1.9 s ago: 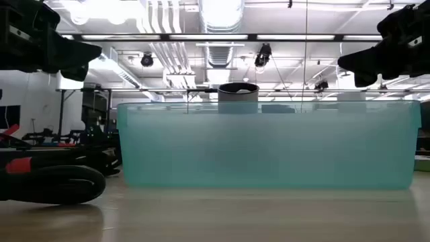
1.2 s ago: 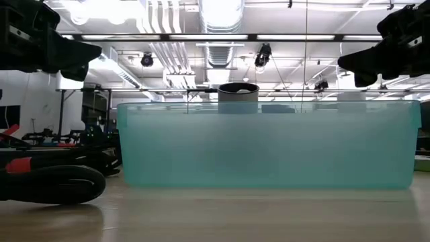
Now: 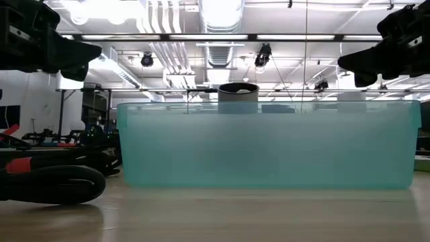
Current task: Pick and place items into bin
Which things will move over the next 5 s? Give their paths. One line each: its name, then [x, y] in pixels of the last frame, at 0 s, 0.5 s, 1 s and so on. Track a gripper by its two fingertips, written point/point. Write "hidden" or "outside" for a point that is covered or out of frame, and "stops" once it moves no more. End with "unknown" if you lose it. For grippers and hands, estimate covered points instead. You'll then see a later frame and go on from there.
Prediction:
robot's left gripper: [100, 59]/[100, 59] [100, 59]/[100, 59] [100, 59]/[100, 59] [100, 59]/[100, 59] [100, 59]/[100, 59] [100, 59]/[100, 59] [100, 59]/[100, 59] [103, 58]/[103, 58] [112, 42]/[111, 39] [128, 19]/[124, 10] [153, 26]/[153, 20]
robot's right gripper: [338, 61]/[337, 62] [338, 61]/[337, 62] [338, 61]/[337, 62] [338, 61]/[337, 62] [338, 62]/[337, 62] [338, 61]/[337, 62] [338, 61]/[337, 62] [337, 46]/[336, 47] [333, 35]/[332, 38] [337, 23]/[334, 31] [325, 26]/[323, 32]

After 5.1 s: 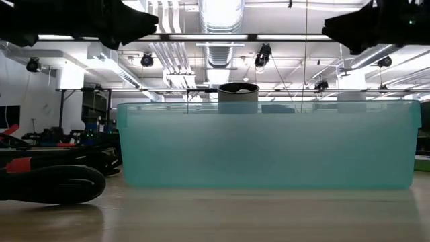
green tape roll: [415, 163] [415, 163] [415, 163] [415, 163] [415, 163] [415, 163] [415, 163] [415, 163] [415, 163] [411, 159] [398, 138]
robot's left gripper: [154, 30]/[155, 24] [153, 43]/[154, 39] [153, 45]/[153, 41] [153, 45]/[153, 41] stops
robot's right gripper: [322, 24]/[320, 30] [296, 21]/[298, 33] [316, 64]/[325, 72] [350, 101]/[362, 105] [384, 138]/[396, 138] [392, 159]/[403, 157] [381, 161]/[393, 160] [384, 170]/[395, 168] [390, 170]/[393, 169] [376, 161]/[376, 161] [364, 142]/[364, 142]

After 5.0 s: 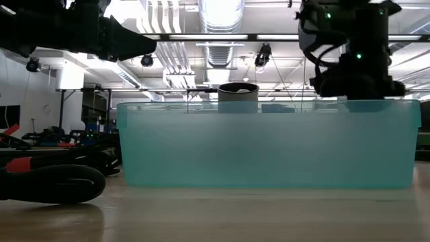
green tape roll: [398, 138] [320, 96] [273, 93] hidden hidden hidden hidden hidden hidden hidden hidden
robot's right gripper: [364, 142]/[364, 142] [307, 99]/[307, 99] [264, 94]/[264, 94] [239, 108]/[239, 108] [229, 114]/[229, 114] [229, 131]/[229, 131] [230, 131]/[230, 131] [230, 129]/[230, 129] [239, 100]/[241, 102] [289, 89]/[292, 91] [364, 74]/[369, 75]

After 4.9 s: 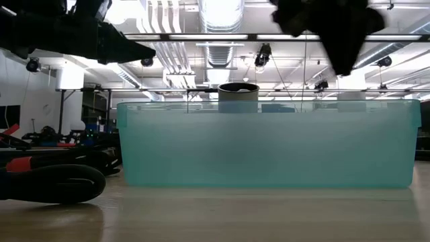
beige masking tape roll: hidden hidden hidden hidden hidden hidden [421, 121] [313, 73] [267, 89] hidden hidden
robot's left gripper: [152, 53]/[152, 53] [152, 53]/[152, 52] [152, 53]/[152, 52] [152, 53]/[152, 52] [152, 53]/[152, 52] [152, 53]/[152, 52] [152, 53]/[152, 52] [153, 47]/[153, 45] stops
robot's right gripper: [340, 77]/[345, 78] outside outside outside outside outside [404, 120]/[404, 120] [299, 59]/[299, 59] [263, 86]/[263, 86] [243, 113]/[243, 113] [239, 119]/[239, 119]

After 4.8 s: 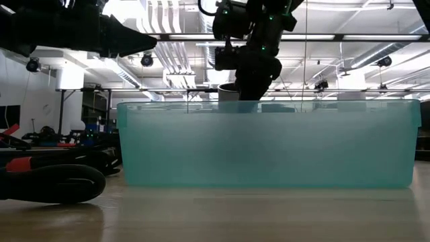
robot's right gripper: [239, 119]/[239, 119] [236, 118]/[236, 118] [238, 119]/[237, 119] [251, 121]/[250, 122] [319, 91]/[317, 94] [394, 61]/[394, 66] outside outside outside outside outside

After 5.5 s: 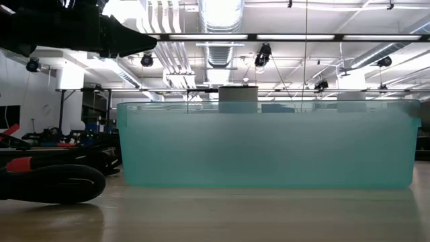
coiled white cable: [425, 113] [334, 56] hidden hidden hidden hidden hidden hidden hidden hidden hidden
robot's left gripper: [153, 45]/[153, 42] [153, 45]/[153, 42] [153, 45]/[153, 42] [153, 45]/[153, 42] [153, 45]/[153, 43] [153, 45]/[153, 43] [154, 55]/[155, 54] [158, 54]/[158, 53] stops
robot's right gripper: outside [330, 63]/[330, 63] [308, 113]/[308, 113] [299, 119]/[296, 118] [361, 81]/[355, 89] outside outside outside outside outside [397, 34]/[396, 34]

